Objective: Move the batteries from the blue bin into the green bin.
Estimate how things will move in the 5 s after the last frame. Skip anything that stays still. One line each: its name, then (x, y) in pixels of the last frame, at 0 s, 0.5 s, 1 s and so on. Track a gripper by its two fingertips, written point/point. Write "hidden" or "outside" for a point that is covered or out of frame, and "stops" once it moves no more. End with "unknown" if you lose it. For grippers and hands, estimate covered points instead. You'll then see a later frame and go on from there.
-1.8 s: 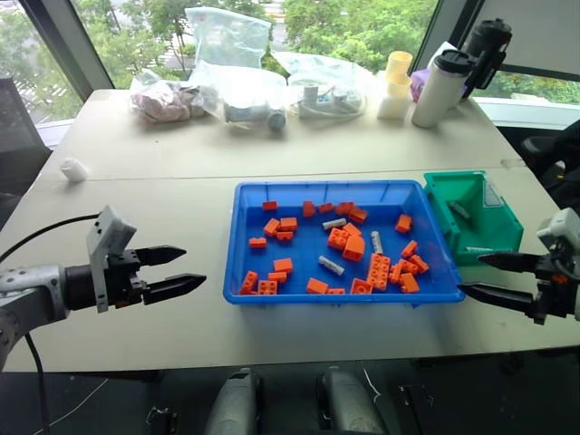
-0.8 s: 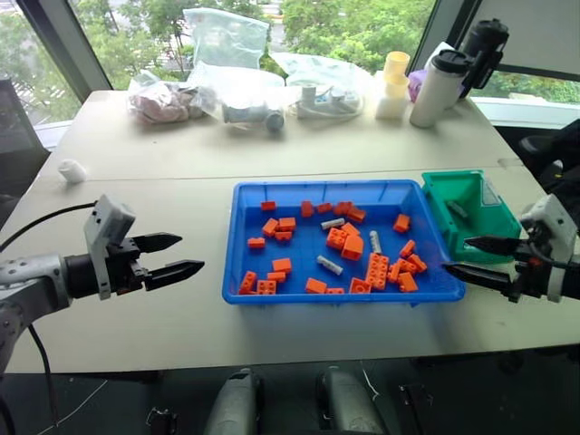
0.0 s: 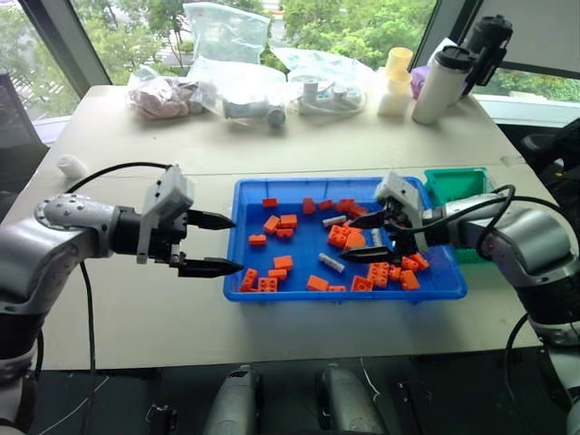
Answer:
gray battery: (331, 265) (331, 265) (364, 219) (397, 174) (458, 161) (462, 202) (460, 213) hidden hidden hidden (459, 214)
gray battery: (333, 223) (333, 223) (336, 223) (338, 222) (339, 222) (334, 221) (333, 221) (333, 221) (333, 221) (337, 199) (418, 174)
gray battery: (376, 243) hidden hidden hidden (393, 240) (389, 238) stops
rounded orange block: (355, 246) (354, 247) (363, 245) (372, 243) (378, 242) (373, 240) (371, 240) (371, 240) (372, 240) (376, 241) (376, 242)
square orange brick: (338, 238) (338, 238) (340, 238) (342, 237) (342, 236) (338, 236) (337, 236) (337, 236) (343, 232) (356, 231) (359, 231)
left gripper: (236, 225)/(244, 267) (241, 236)/(248, 277) (249, 216)/(260, 256) (258, 196)/(271, 234) (280, 185)/(294, 225) (296, 200)/(304, 243) (266, 196)/(274, 236) (247, 202)/(256, 241) (244, 205)/(254, 244) (247, 203)/(260, 241) (275, 192)/(288, 232)
right gripper: (348, 224)/(339, 256) (337, 238)/(327, 267) (367, 202)/(359, 222) (397, 166)/(391, 177) (456, 156)/(450, 162) (463, 191)/(454, 192) (393, 157)/(367, 174) (354, 178)/(335, 206) (336, 205)/(326, 227) (332, 195)/(326, 205) (414, 171)/(409, 177)

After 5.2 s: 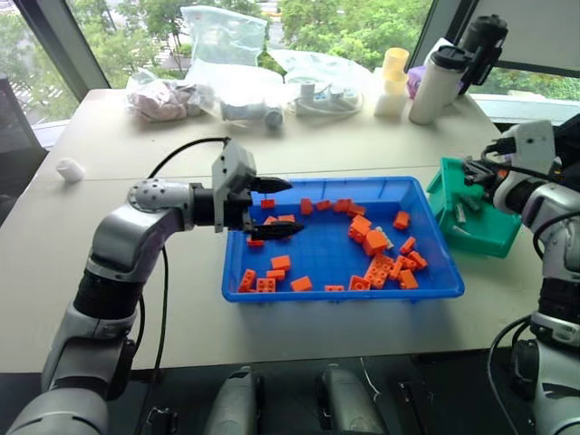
gray battery: (469, 167) (472, 215) stops
gray battery: (384, 238) (384, 238) (384, 238) (383, 237) (382, 236) hidden (383, 237) (382, 238) (377, 242) (453, 191) (475, 192)
rounded orange block: (375, 242) (375, 242) (375, 242) (366, 242) (357, 242) (343, 239) (334, 244) stops
left gripper: (293, 186)/(304, 227) (293, 188)/(305, 229) (289, 198)/(299, 239) (290, 208)/(298, 250) (290, 218)/(296, 262) (290, 224)/(295, 267) (291, 222)/(298, 266) (291, 211)/(297, 253) (280, 204)/(289, 245) (309, 187)/(318, 230) (316, 180)/(325, 223)
right gripper: (468, 162)/(463, 169) (480, 188)/(468, 189) (460, 151)/(430, 166) (422, 184)/(397, 199) (384, 217)/(365, 231) (356, 233)/(338, 248) (362, 213)/(338, 233) (387, 226)/(364, 239) (376, 238)/(368, 244) (452, 188)/(445, 197) (483, 177)/(469, 184)

